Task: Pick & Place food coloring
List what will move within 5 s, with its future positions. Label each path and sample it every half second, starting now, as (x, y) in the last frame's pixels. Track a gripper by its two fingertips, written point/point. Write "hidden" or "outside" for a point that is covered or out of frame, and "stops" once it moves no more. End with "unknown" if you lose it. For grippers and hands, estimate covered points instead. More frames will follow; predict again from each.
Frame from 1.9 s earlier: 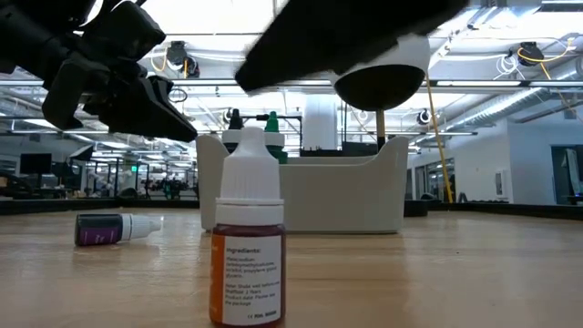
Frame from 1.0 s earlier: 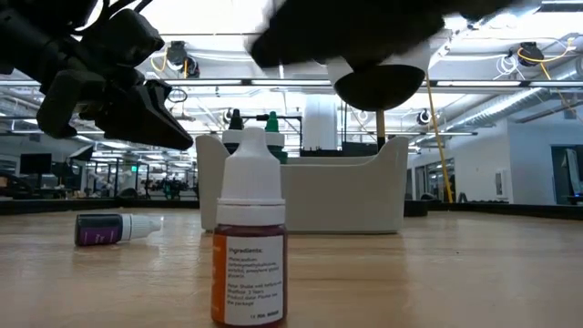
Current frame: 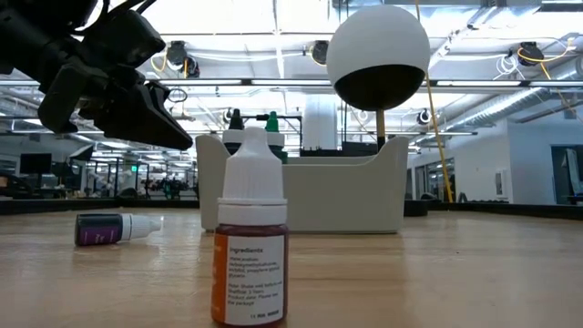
small red dropper bottle with white cap: (251, 229) (251, 229) (251, 229) (251, 229) (252, 229) (253, 228) (254, 228) (291, 178) (337, 116) (383, 54) (348, 102)
robot's right gripper: outside outside (198, 51)/(203, 113) (228, 153)/(224, 164) (220, 159)/(220, 166) (211, 211)/(214, 202) (202, 205)/(209, 200) (219, 12)/(220, 26) outside (366, 36)/(365, 40) (325, 76)/(325, 79)

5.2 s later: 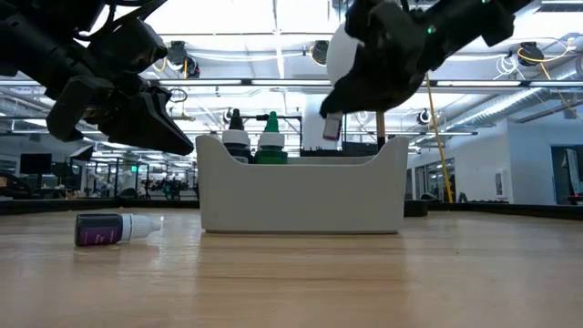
small red dropper bottle with white cap: (334, 121) (338, 136) (340, 151) hidden hidden hidden hidden hidden hidden hidden hidden
robot's left gripper: (196, 151)/(194, 152) (195, 152)/(194, 153) (196, 152)/(194, 153) (196, 152)/(194, 153) (196, 152)/(194, 153) (196, 152)/(194, 153) (194, 155)/(192, 156) (195, 156)/(194, 157) (202, 159)/(201, 160) (152, 49)/(148, 46) outside
robot's right gripper: (320, 109)/(321, 111) (324, 127)/(325, 128) (326, 134)/(328, 135) (322, 172)/(323, 172) (320, 171)/(323, 171) (331, 104)/(333, 108) (396, 74)/(395, 75) (433, 93)/(433, 93) (448, 87)/(448, 87) (448, 93)/(448, 93) (449, 87)/(449, 87)

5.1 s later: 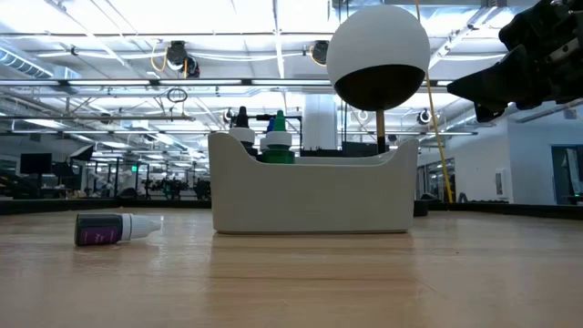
robot's left gripper: outside outside outside outside outside outside outside outside outside (288, 39)/(284, 30) (371, 85)/(372, 82)

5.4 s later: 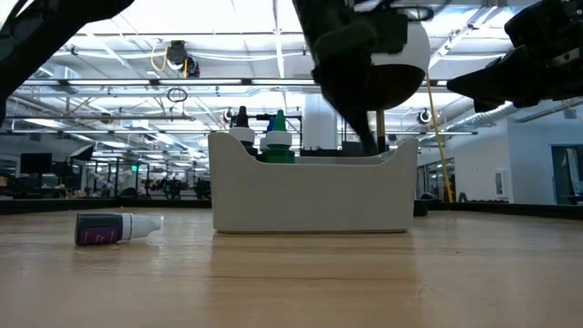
robot's left gripper: (369, 138)/(370, 137) (361, 158)/(362, 159) (354, 184)/(355, 186) (354, 186)/(355, 189) (349, 82)/(350, 77) outside outside (115, 5)/(114, 5) (129, 30)/(129, 30) (148, 59)/(145, 56) (122, 23)/(117, 20)
robot's right gripper: (449, 86)/(449, 86) (448, 84)/(448, 84) (448, 84)/(448, 84) (448, 84)/(448, 84) (448, 85)/(448, 85) (448, 84)/(448, 84) (448, 83)/(448, 83) (443, 90)/(443, 90) (438, 89)/(438, 89) (430, 68)/(430, 68) outside

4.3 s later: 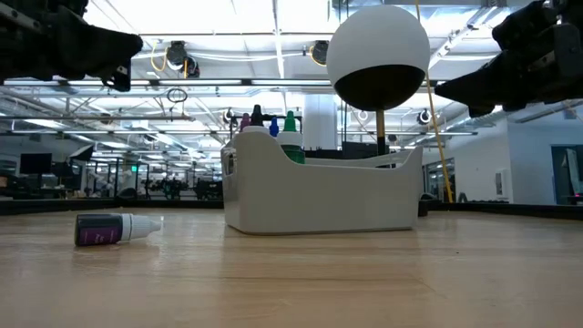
robot's left gripper: (142, 39)/(140, 38) (149, 63)/(146, 61) (107, 26)/(102, 24) (131, 75)/(129, 74) (131, 77)/(129, 75) (130, 83)/(128, 81) stops
robot's right gripper: (436, 91)/(436, 91) (387, 21)/(387, 21) outside outside outside outside outside/(16, 138) outside outside outside outside

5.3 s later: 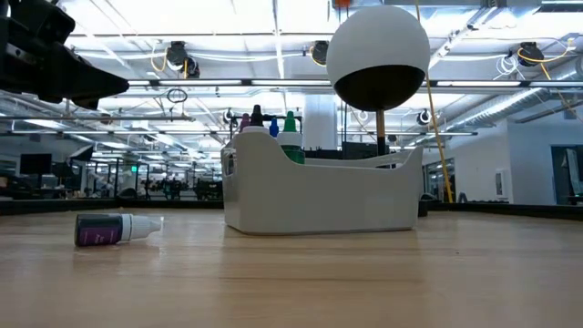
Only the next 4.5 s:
orange food coloring bottle: (342, 1) (347, 61) (353, 121) (359, 163) (360, 172) (360, 172) (360, 172) hidden hidden hidden
robot's right gripper: outside (344, 123)/(346, 124) (350, 144)/(352, 144) (355, 151)/(357, 151) (354, 157)/(356, 157) (353, 157)/(356, 157) (353, 157)/(356, 158) (359, 163)/(362, 163) (359, 163)/(362, 163) (344, 148)/(348, 150)

